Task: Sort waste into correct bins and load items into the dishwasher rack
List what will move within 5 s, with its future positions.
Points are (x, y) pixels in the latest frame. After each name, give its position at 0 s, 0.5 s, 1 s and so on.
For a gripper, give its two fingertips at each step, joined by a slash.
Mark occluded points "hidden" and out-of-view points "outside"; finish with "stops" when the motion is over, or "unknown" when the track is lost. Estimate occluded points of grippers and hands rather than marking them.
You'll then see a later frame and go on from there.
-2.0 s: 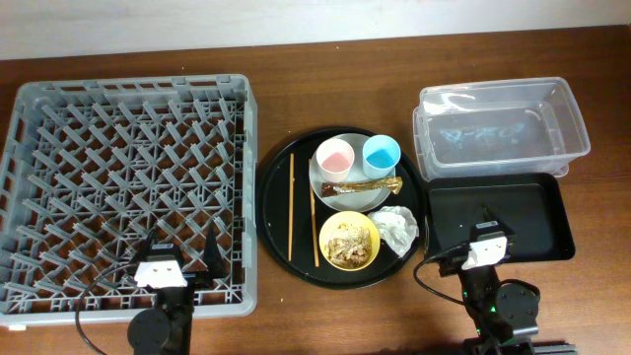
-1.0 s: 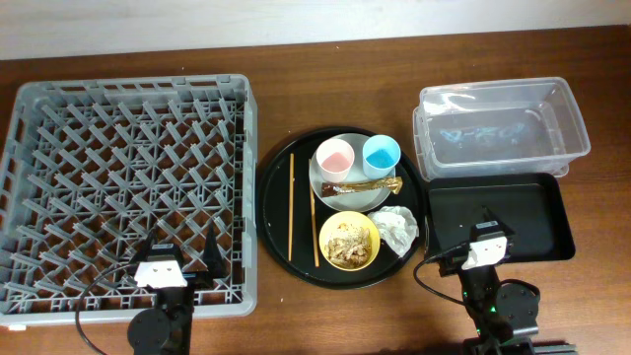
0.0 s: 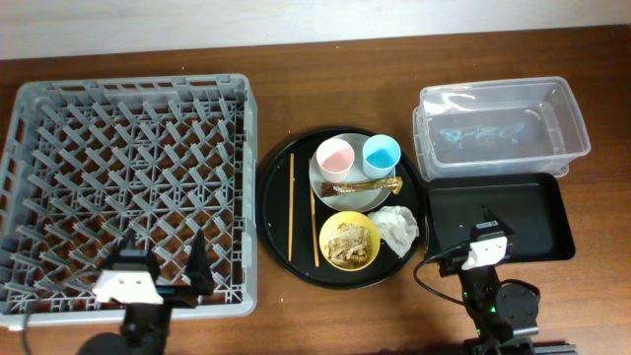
first wooden chopstick: (291, 207) (291, 207) (291, 207) (291, 207) (291, 192) (228, 188) (242, 184) stops
robot's left gripper: (135, 228)/(198, 229) (246, 187)/(259, 186) (290, 195)/(308, 197) (289, 200)/(296, 201) (294, 185)/(294, 185) (229, 177)/(229, 177) (219, 187)/(252, 187) (280, 181)/(323, 187) (298, 204)/(324, 206) (304, 212)/(310, 212) (307, 212)/(322, 212)

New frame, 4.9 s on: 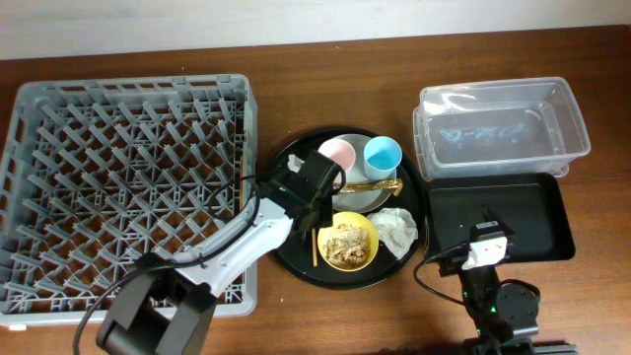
second wooden chopstick: (314, 213) (310, 211) (273, 170) (227, 192) (230, 198) stops
yellow bowl: (348, 242) (347, 243) (347, 243) (347, 243) (347, 243) (347, 243) (347, 243) (348, 243) hidden (343, 253) (343, 253)
food scraps: (347, 246) (346, 248) (346, 248) (346, 248) (346, 248) (346, 248) (346, 248) (347, 248) hidden (342, 257) (342, 257)
robot's left gripper: (306, 212)/(321, 211) (310, 212)/(311, 212) (243, 168)/(243, 168) (216, 188)/(237, 187) (162, 165)/(223, 158) stops
robot's right gripper: (429, 218)/(480, 207) (429, 218)/(480, 207) (429, 218)/(480, 207) (429, 218)/(480, 207) (427, 218)/(478, 207) (451, 220)/(507, 209) (387, 227)/(410, 221) (310, 267)/(325, 257) (323, 260)/(324, 259) (291, 266)/(333, 239) (309, 271)/(316, 266)

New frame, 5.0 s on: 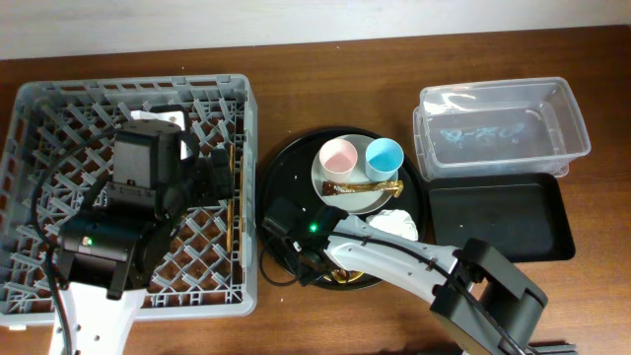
yellow bowl: (343, 253) (352, 237) (501, 193) (507, 186) (514, 179) (479, 180) (441, 186) (387, 216) (334, 246) (323, 252) (323, 252)
food scraps: (342, 257) hidden (505, 201) (503, 213) (502, 226) stops
robot's right gripper: (309, 271)/(316, 266) (326, 252)/(326, 252) (473, 185)/(473, 185) (499, 178)/(499, 179) (522, 173)/(521, 173) (515, 180)/(515, 180) (382, 208)/(383, 208) (299, 270)/(309, 263) (362, 219)/(408, 201) (371, 236)/(399, 226) (432, 161)/(432, 161)

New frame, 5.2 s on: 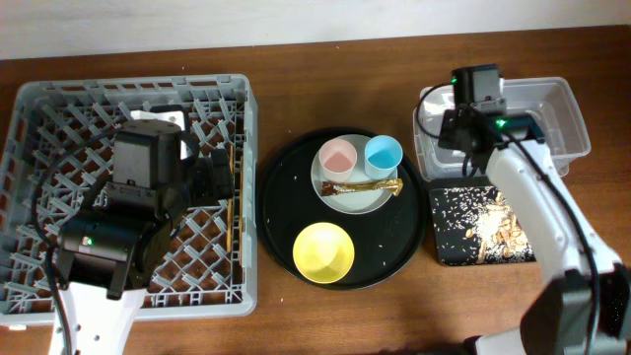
gold and brown wrapper: (362, 187) (362, 187) (362, 187) hidden hidden hidden (480, 125) (460, 121) (458, 133) hidden hidden
robot's right gripper: (468, 130)/(470, 130) (428, 148)/(464, 142) (357, 206)/(363, 189) (359, 207)/(366, 188) (358, 202)/(363, 188) (354, 193)/(354, 193) (481, 118)/(481, 118) (446, 95)/(476, 120) (462, 160)/(487, 171) (367, 157)/(386, 149) (364, 166)/(371, 162)

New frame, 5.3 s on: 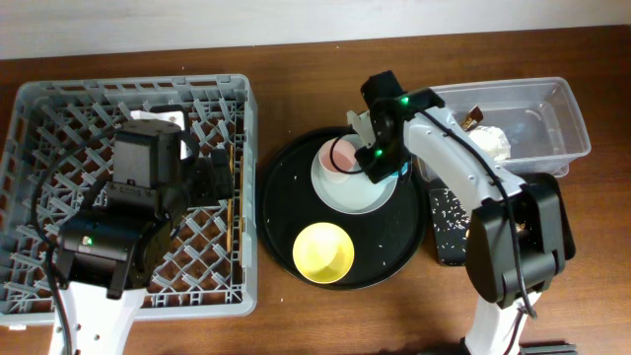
blue cup: (391, 162) (364, 165) (342, 161) (346, 181) (335, 192) (337, 193) (332, 185) hidden hidden (196, 256) (195, 256)
robot's left gripper: (160, 166)/(221, 159) (165, 166)/(226, 160) (306, 179)/(313, 228) (307, 176)/(313, 227) (320, 186)/(320, 228) (325, 185)/(327, 221) (287, 171)/(301, 192) (152, 236)/(188, 229) (160, 247)/(193, 241) (155, 254)/(207, 243) (169, 203)/(221, 192)
robot's right gripper: (372, 171)/(373, 171) (360, 174)/(360, 174) (351, 174)/(351, 174) (363, 195)/(363, 195) (351, 214)/(351, 214) (353, 218)/(348, 208) (398, 171)/(395, 149) (415, 187)/(445, 162) (432, 190)/(471, 165) (432, 190)/(471, 165) (429, 171)/(468, 143)

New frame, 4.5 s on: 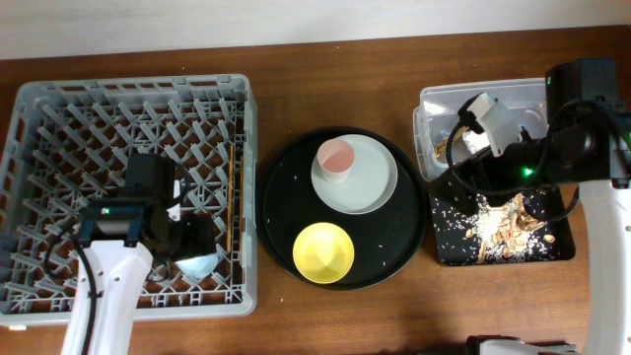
pink cup: (335, 160) (335, 160) (335, 160) hidden (335, 160) hidden (364, 164) (409, 162) (353, 183) (326, 195) (280, 192)
robot's left gripper: (155, 254)/(207, 243) (169, 203)/(221, 192) (169, 203)/(222, 192) (169, 203)/(222, 192) (169, 203)/(222, 192) (169, 203)/(222, 192) (169, 203)/(222, 192) (239, 174)/(273, 176) (303, 189)/(311, 217) (323, 206)/(330, 231) (313, 207)/(326, 225)
robot's right gripper: (432, 190)/(471, 165) (429, 171)/(468, 143) (331, 166)/(372, 134) (308, 163)/(322, 155) (318, 162)/(330, 156) (323, 170)/(326, 168) (346, 159)/(346, 158) (407, 167)/(407, 167) (352, 200)/(352, 200) (348, 201)/(347, 200) (349, 207)/(346, 201)

